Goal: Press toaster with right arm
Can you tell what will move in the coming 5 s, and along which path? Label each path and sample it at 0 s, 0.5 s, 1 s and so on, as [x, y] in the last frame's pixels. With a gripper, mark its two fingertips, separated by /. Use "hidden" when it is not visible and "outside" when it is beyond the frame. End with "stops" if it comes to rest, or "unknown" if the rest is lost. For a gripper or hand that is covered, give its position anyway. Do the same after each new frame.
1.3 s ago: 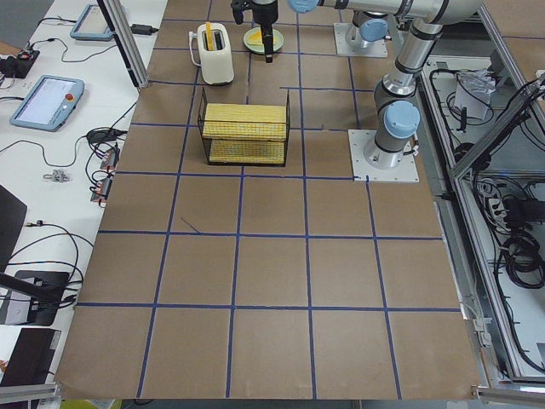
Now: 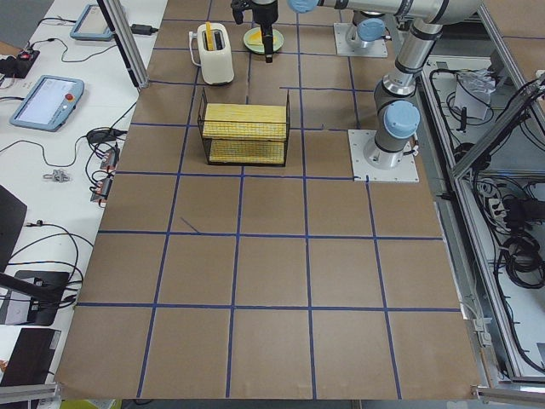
left gripper: outside outside outside outside [207, 21]/[209, 21] [207, 23]/[209, 23] [208, 27]/[210, 27] [209, 33]/[210, 33] stops

